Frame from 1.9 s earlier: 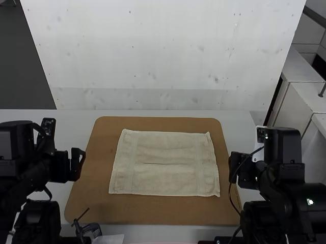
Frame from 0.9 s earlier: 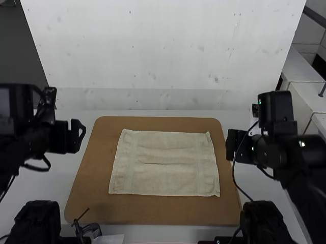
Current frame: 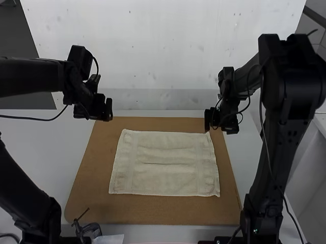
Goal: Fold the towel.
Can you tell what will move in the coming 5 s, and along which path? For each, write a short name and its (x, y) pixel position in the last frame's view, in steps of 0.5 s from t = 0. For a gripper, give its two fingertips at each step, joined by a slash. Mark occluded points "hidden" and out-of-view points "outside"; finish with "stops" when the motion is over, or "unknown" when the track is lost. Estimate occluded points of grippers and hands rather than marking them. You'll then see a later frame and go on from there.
beige towel: (165, 164) (165, 164) (165, 164) (165, 164) (165, 159) (165, 152) (165, 145) (164, 143) (163, 146) (164, 152) (164, 155)
left gripper: (91, 119)/(112, 119) (93, 119)/(113, 119) (100, 123)/(119, 124) (107, 132)/(126, 133) (112, 131)/(127, 132) (116, 122)/(125, 123) (119, 113)/(122, 113) (117, 118)/(119, 118) (115, 130)/(117, 130) (113, 141)/(116, 142) (114, 144)/(117, 145)
right gripper: (206, 132)/(226, 133) (202, 135)/(219, 136) (204, 135)/(211, 136) (205, 135)/(208, 135) (205, 130)/(208, 130) (205, 121)/(208, 121) (205, 112)/(208, 112) (204, 116)/(206, 116) (208, 125)/(210, 126) (213, 139)/(216, 139) (214, 148)/(216, 148)

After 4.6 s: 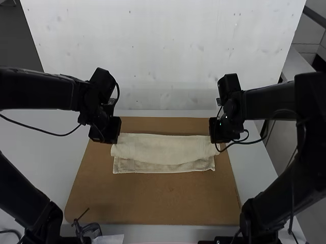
beige towel: (164, 153) (165, 155) (165, 157) (164, 158) (164, 159) (164, 160) (165, 160) (183, 158) (191, 157) (175, 155) (172, 153)
left gripper: (113, 143)/(116, 143) (115, 144)/(117, 145) (115, 149)/(117, 150) (109, 144)/(118, 144) (104, 139)/(118, 138) (98, 133)/(119, 133) (97, 134)/(118, 134) (95, 132)/(116, 131) (94, 134)/(116, 133) (86, 131)/(107, 128) (84, 132)/(106, 129)
right gripper: (214, 142)/(216, 142) (213, 149)/(216, 149) (211, 148)/(214, 149) (210, 151)/(217, 152) (209, 153)/(220, 155) (208, 156)/(223, 158) (211, 155)/(213, 155) (230, 157)/(232, 158) (230, 146)/(233, 146) (178, 140)/(180, 141) (166, 141)/(169, 141)

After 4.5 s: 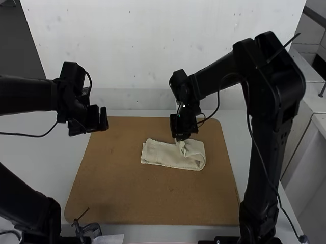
beige towel: (175, 155) (172, 153) (168, 152) (166, 151) (166, 151) (166, 151) stops
left gripper: (86, 131)/(107, 128) (84, 132)/(106, 129) (83, 134)/(104, 131) (82, 135)/(103, 132) (82, 137)/(103, 134) (82, 137)/(104, 133) (82, 137)/(103, 134) (81, 139)/(102, 136) (80, 138)/(102, 135) (81, 136)/(103, 132) (76, 125)/(99, 122)
right gripper: (178, 140)/(180, 141) (166, 141)/(169, 141) (154, 141)/(157, 141) (148, 140)/(151, 140) (150, 137)/(153, 137) (149, 144)/(151, 143) (143, 145)/(147, 144) (140, 136)/(151, 135) (145, 122)/(169, 121) (191, 124)/(215, 127) (229, 127)/(252, 132)

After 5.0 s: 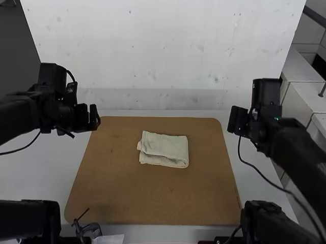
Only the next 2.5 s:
left gripper: (76, 125)/(99, 122) (64, 122)/(88, 118) (53, 120)/(77, 114) (49, 130)/(73, 125) (54, 146)/(78, 145) (56, 153)/(79, 153)
right gripper: (229, 127)/(252, 132) (229, 133)/(252, 138) (230, 139)/(253, 144) (230, 145)/(253, 150) (231, 153)/(253, 156) (230, 157)/(254, 159)

